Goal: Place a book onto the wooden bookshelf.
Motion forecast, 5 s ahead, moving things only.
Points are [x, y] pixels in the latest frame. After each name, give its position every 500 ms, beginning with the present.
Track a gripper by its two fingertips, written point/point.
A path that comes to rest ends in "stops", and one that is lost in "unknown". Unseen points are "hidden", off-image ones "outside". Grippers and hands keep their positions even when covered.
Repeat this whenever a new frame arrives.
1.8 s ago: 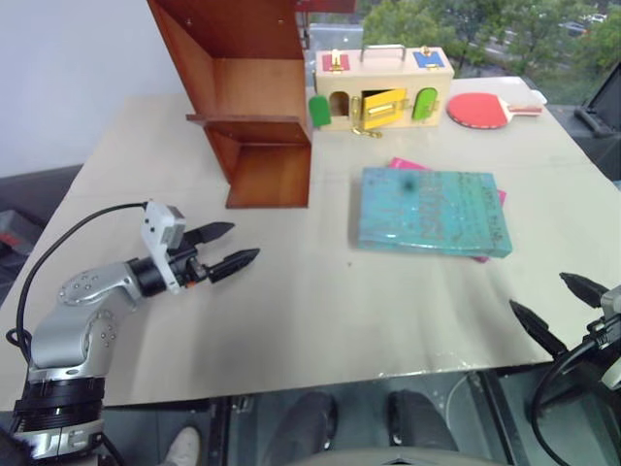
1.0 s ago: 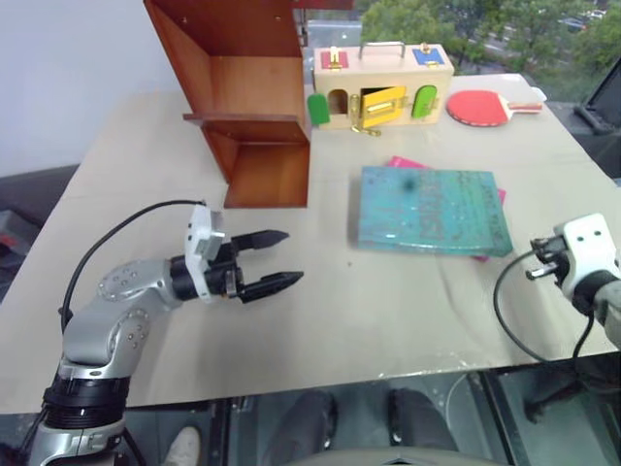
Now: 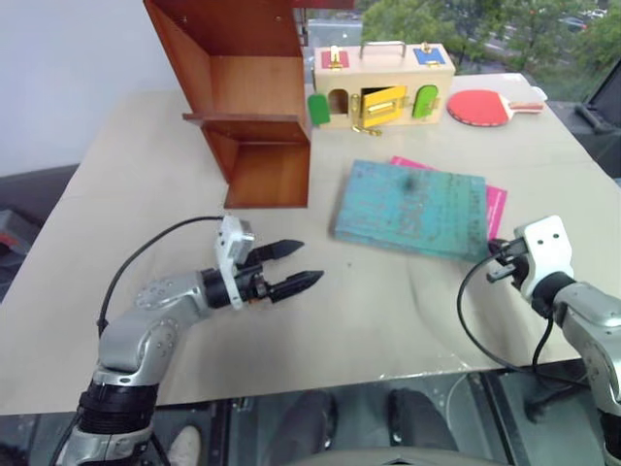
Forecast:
teal book: [412, 210] [412, 210] [414, 207] [415, 204] [416, 202] [413, 202] [408, 208] [410, 210] [393, 212] [380, 195] [393, 144]
left gripper: [305, 244]/[324, 273] [361, 252]/[370, 252] [368, 239]/[377, 235] [376, 226]/[385, 217] [384, 218]/[393, 207] [378, 222]/[383, 214] [367, 228]/[372, 218] [385, 218]/[390, 209] [369, 224]/[375, 215] [349, 210]/[355, 204] [358, 167]/[368, 167]
right gripper: [487, 244]/[497, 239] [498, 281]/[530, 267] [502, 277]/[536, 264] [505, 273]/[542, 261] [508, 272]/[546, 260] [506, 269]/[545, 257] [501, 265]/[539, 253] [493, 262]/[530, 249] [489, 259]/[526, 246] [479, 255]/[514, 241] [474, 251]/[507, 235]

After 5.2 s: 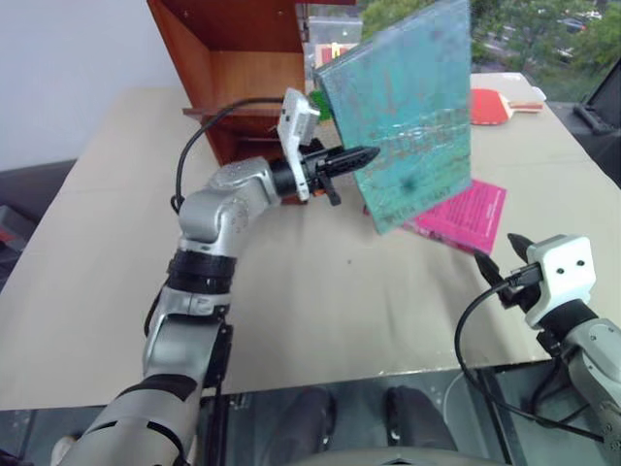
teal book: [405, 118] [470, 70] [472, 76] [474, 82] [474, 86] [475, 91] [474, 93] [465, 90] [456, 49] [307, 45] [248, 43]
left gripper: [370, 148]/[380, 149] [389, 93]/[398, 110] [390, 90]/[396, 110] [391, 94]/[396, 114] [392, 98]/[397, 117] [393, 102]/[398, 120] [393, 103]/[398, 121] [390, 100]/[394, 117] [374, 52]/[376, 73] [272, 31]/[267, 54] [223, 23]/[217, 46]
right gripper: [474, 249]/[507, 233] [471, 246]/[504, 231] [469, 245]/[501, 229] [470, 246]/[502, 230] [472, 248]/[504, 232] [474, 250]/[506, 234] [476, 251]/[508, 235] [476, 249]/[510, 234] [497, 229]/[534, 214] [469, 192]/[524, 155] [447, 170]/[499, 128]

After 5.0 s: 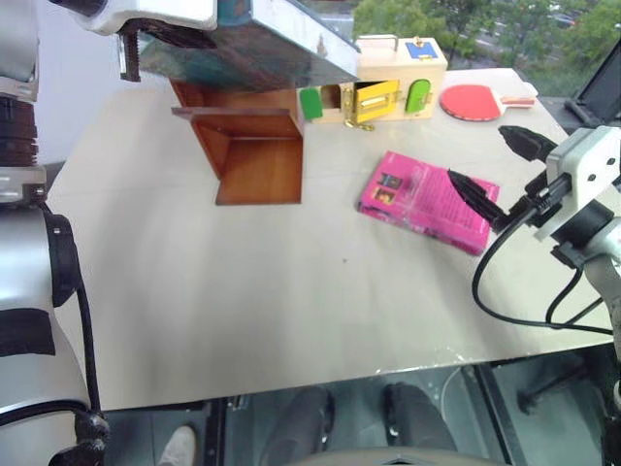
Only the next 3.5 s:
teal book: [248, 43] [240, 65] [246, 92] [255, 95] [262, 93] [263, 87] [261, 92] [257, 94]
left gripper: [223, 23]/[217, 46] [228, 50]/[225, 72] [218, 77]/[224, 109] [315, 128]/[326, 139] [376, 120]/[392, 126] [346, 98]/[365, 97] [326, 162]/[347, 176] [278, 211]/[300, 238]
right gripper: [447, 170]/[499, 128] [444, 167]/[497, 127] [445, 165]/[498, 123] [463, 169]/[520, 126] [484, 168]/[548, 126] [481, 167]/[546, 126] [488, 221]/[544, 186] [506, 282]/[552, 254]

